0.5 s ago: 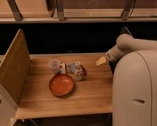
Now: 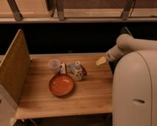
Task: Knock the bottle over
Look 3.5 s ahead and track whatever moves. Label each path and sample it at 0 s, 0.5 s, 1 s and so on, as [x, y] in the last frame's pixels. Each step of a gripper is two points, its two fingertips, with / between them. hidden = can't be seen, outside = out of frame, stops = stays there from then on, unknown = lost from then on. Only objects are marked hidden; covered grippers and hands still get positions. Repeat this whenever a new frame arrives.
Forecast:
robot's right gripper: [107, 62]/[96, 67] [107, 62]/[96, 67] [107, 62]/[96, 67] [104, 63]/[99, 66] [96, 69]/[95, 69] [86, 74]/[85, 74] [76, 74]/[76, 75] [71, 66]/[70, 67]

